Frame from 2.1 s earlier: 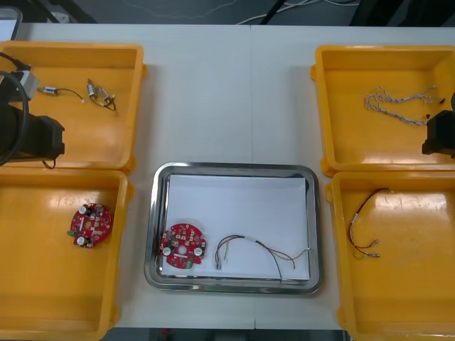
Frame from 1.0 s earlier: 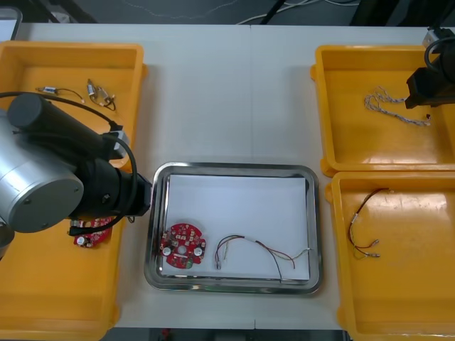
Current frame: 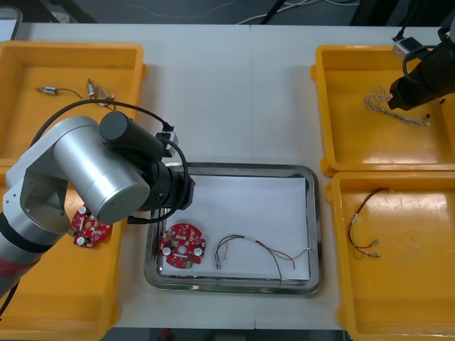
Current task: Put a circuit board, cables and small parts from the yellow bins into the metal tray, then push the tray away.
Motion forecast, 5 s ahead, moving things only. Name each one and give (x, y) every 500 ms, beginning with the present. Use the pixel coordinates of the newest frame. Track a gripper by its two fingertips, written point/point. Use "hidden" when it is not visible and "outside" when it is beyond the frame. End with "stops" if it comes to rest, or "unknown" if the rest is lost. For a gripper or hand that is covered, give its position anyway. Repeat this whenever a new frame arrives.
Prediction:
twisted white cable: (394, 114) (394, 114) (394, 114) (396, 118) (402, 122) (415, 124) (429, 126) (428, 130) (407, 139) (380, 154) (345, 180)
robot's left gripper: (181, 196)/(173, 195) (185, 198)/(178, 197) (187, 198)/(180, 197) (188, 199)/(181, 198) (196, 199)/(175, 196) (198, 201)/(176, 198) (181, 188)/(157, 186) (143, 154)/(117, 158) (104, 134)/(78, 141) (83, 126)/(57, 132) (76, 107)/(52, 112)
robot's right gripper: (390, 106)/(406, 100) (381, 117)/(395, 108) (379, 119)/(392, 111) (385, 115)/(385, 115) (385, 113)/(385, 113) (401, 109)/(401, 109) (422, 107)/(422, 107) (430, 121)/(430, 121) (418, 135)/(418, 135) (368, 155)/(368, 155) (326, 184)/(326, 184)

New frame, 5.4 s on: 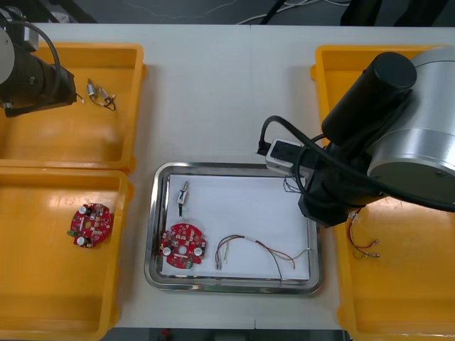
twisted white cable: (317, 200) hidden hidden hidden (270, 208) stops
robot's left gripper: (73, 98)/(48, 103) (56, 93)/(32, 100) (40, 88)/(16, 96) (42, 75)/(20, 85) (40, 68)/(26, 85) (37, 67)/(25, 84) (50, 75)/(40, 93) (63, 78)/(54, 96) (61, 86)/(51, 102) (54, 95)/(54, 95) (55, 99)/(55, 99)
robot's right gripper: (310, 199)/(310, 199) (269, 204)/(269, 204) (255, 210)/(255, 210) (257, 209)/(259, 201) (265, 213)/(271, 191) (273, 190)/(284, 170) (285, 159)/(305, 145) (337, 154)/(362, 148) (393, 161)/(420, 162) (423, 176)/(452, 179) (434, 192)/outside

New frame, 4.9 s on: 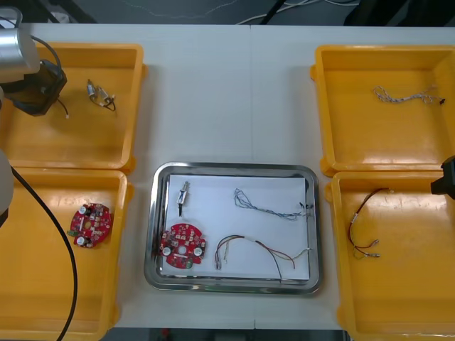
small silver solenoid with black wire: (53, 99) (54, 104) (47, 106) (53, 119) (60, 121) (64, 121) stops
robot's left gripper: (55, 97)/(55, 97) (53, 103)/(53, 103) (47, 105)/(47, 106) (56, 121)/(56, 122) (70, 123)/(68, 124) (76, 119)/(63, 132) (70, 113)/(52, 123) (67, 108)/(47, 110) (69, 109)/(51, 107) (69, 108)/(51, 107) (71, 114)/(65, 113)
robot's right gripper: (433, 191)/outside (432, 189)/outside (428, 179)/outside (424, 180)/(451, 181) stops

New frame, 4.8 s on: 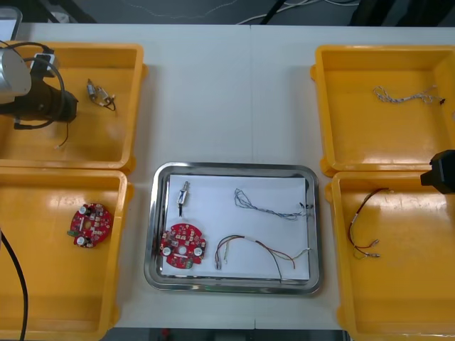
small silver solenoid with black wire: (66, 121) (67, 124) (62, 115) (95, 119) (137, 148) (166, 176) (184, 193) (198, 206) (206, 208) hidden hidden
robot's left gripper: (73, 113)/(59, 112) (72, 114)/(66, 114) (67, 109)/(60, 109) (99, 106)/(92, 106) (142, 139)/(135, 138) (166, 160)/(158, 160) (184, 177)/(177, 176) (203, 197)/(196, 195) (211, 200)/(204, 199) (209, 197)/(202, 196) (208, 196)/(201, 195)

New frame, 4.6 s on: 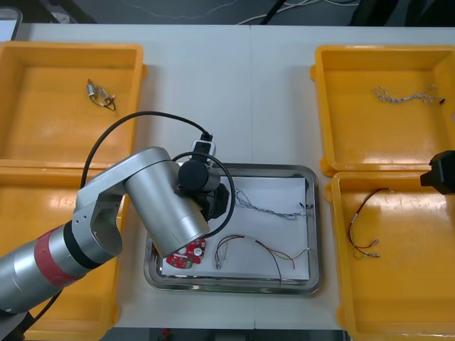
robot's left gripper: (208, 197)/(202, 196) (207, 196)/(201, 195) (216, 197)/(194, 194) (219, 198)/(197, 194) (216, 191)/(191, 189) (164, 159)/(139, 162) (100, 133)/(74, 133) (69, 139)/(42, 143) (49, 153)/(21, 156) (45, 153)/(17, 155) (44, 154)/(16, 154)
robot's right gripper: (423, 182)/(450, 183) (423, 182)/(450, 183) (423, 182)/(450, 183) (423, 182)/(450, 183) (423, 182)/(450, 183) (423, 182)/(450, 183) (422, 182)/(450, 183) (422, 182)/(449, 183) (411, 194)/(437, 194) (359, 214)/(380, 205) (324, 225)/(341, 209)

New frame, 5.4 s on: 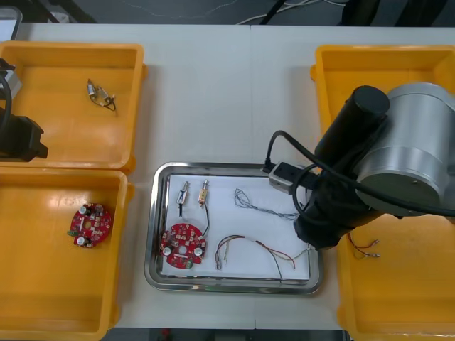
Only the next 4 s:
robot's right gripper: (302, 238)/(315, 217) (266, 257)/(276, 233) (241, 277)/(250, 253) (235, 285)/(239, 259) (240, 287)/(241, 261) (243, 287)/(244, 261) (242, 296)/(243, 270) (240, 299)/(242, 272) (240, 303)/(242, 276)

